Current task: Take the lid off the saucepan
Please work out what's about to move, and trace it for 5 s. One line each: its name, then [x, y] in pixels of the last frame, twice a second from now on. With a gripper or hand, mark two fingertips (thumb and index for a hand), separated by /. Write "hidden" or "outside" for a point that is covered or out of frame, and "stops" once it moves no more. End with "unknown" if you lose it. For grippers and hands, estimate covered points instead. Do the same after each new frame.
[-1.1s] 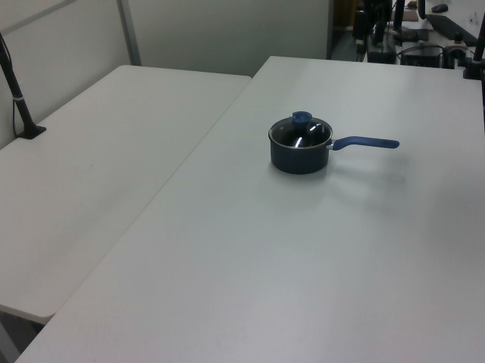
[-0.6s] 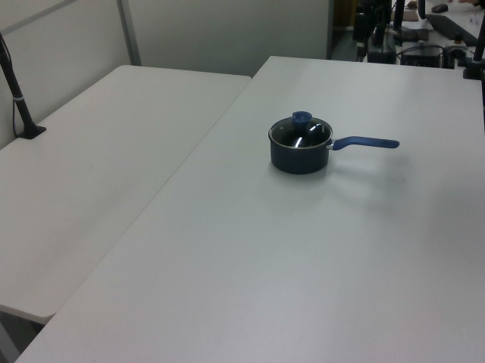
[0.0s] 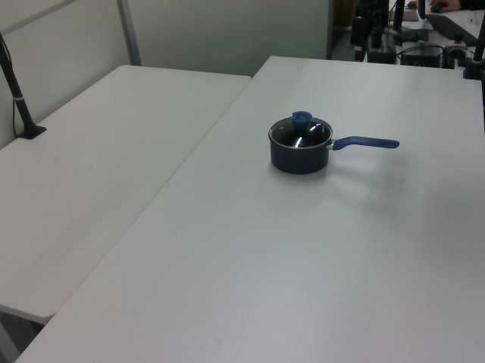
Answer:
glass lid with blue knob: [300, 131] [300, 131] [300, 131] [300, 131] [300, 131] [299, 131] [299, 124] [303, 123] [309, 153] [340, 194] [346, 208]
gripper: [376, 49]/[360, 60] [346, 75]/[332, 88] [323, 97]/[308, 110] [311, 107]/[295, 120] [309, 115]/[293, 129] [307, 118]/[296, 128] [305, 111]/[294, 121] [311, 90]/[300, 100] [313, 132]/[306, 144] [343, 174]/[340, 190] [349, 188]/[346, 206]

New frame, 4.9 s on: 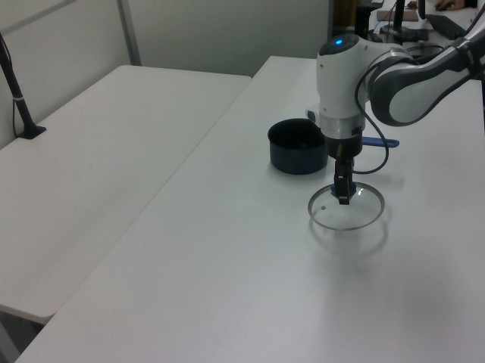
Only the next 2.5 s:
glass lid with blue knob: [346, 206] [346, 216] stops
human hand: [445, 9]/[436, 7] [446, 10]/[437, 5] [446, 9]/[437, 4] [447, 9]/[440, 3] [456, 9]/[451, 5] [469, 11]/[462, 11]
gripper: [348, 186]/[345, 204] [349, 197]/[345, 215] [349, 197]/[346, 216] [352, 199]/[348, 224] [347, 155]/[339, 178] [356, 88]/[344, 105]

